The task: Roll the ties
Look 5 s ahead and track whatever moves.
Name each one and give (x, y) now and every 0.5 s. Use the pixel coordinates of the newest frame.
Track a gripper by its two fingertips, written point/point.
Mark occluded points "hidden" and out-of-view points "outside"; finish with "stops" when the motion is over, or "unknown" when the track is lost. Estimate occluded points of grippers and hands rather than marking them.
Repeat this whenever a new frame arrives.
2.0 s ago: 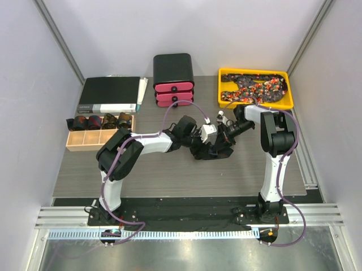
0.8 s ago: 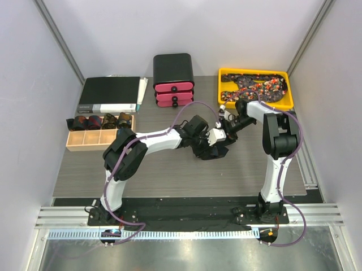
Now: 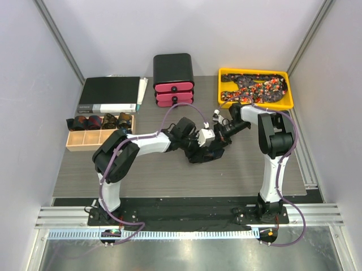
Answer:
dark rolled tie: (212, 154) (212, 154) (211, 155) (210, 155) (208, 156) (207, 156) (207, 156) (205, 156) (203, 155) (199, 151) (194, 145)
robot's left gripper: (199, 151)/(203, 161) (206, 149)/(211, 159) (206, 153)/(208, 158) (205, 153)/(207, 159) (202, 152)/(204, 158) (202, 152)/(204, 158) (202, 152)/(204, 158) (202, 152)/(205, 159) (202, 151)/(205, 159) (188, 143)/(198, 158) (160, 137)/(175, 142)
robot's right gripper: (210, 151)/(210, 151) (210, 153)/(210, 153) (210, 152)/(212, 153) (213, 152)/(214, 152) (213, 154)/(213, 154) (215, 141)/(225, 147) (207, 153)/(217, 158) (207, 156)/(211, 158) (208, 156)/(208, 157) (207, 150)/(207, 150) (203, 147)/(203, 147)

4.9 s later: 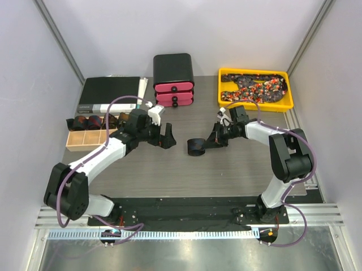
dark rolled tie: (196, 147) (182, 138) (175, 135) (176, 135) (180, 135) (198, 130) (219, 126) (214, 128) (209, 129) (206, 131) (205, 132)
wooden compartment box: (101, 133) (101, 133) (101, 133) (102, 129) (103, 128) (135, 131) (175, 131) (187, 128) (196, 128) stops
robot's left gripper: (161, 136)/(176, 142) (112, 129)/(128, 127) (77, 145)/(88, 144) (80, 139)/(88, 138) (81, 133)/(90, 133) (116, 144)/(117, 144) (160, 141)/(161, 141) (177, 136)/(178, 136) (182, 138)/(182, 138) stops
robot's right gripper: (204, 147)/(204, 147) (190, 138)/(190, 138) (182, 135)/(183, 135) (184, 134)/(184, 134) (187, 134)/(187, 134) (206, 130)/(206, 130) (227, 127)/(227, 127) (222, 123)/(222, 123) (215, 128)/(216, 128) (210, 132)/(210, 132) (201, 132)/(209, 132)

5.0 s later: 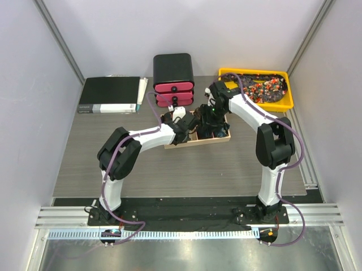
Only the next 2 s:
dark rolled tie: (205, 132) (181, 140) (134, 138) (119, 135) (113, 134)
wooden compartment box: (196, 128) (173, 136) (127, 136) (112, 132) (107, 130)
robot's left gripper: (181, 139)/(182, 139) (156, 145)/(157, 145) (110, 143)/(110, 143) (92, 137)/(94, 137) (75, 119)/(95, 117)
robot's right gripper: (200, 131)/(209, 132) (192, 112)/(209, 112) (204, 102)/(221, 102) (207, 101)/(224, 102) (226, 95)/(242, 98)

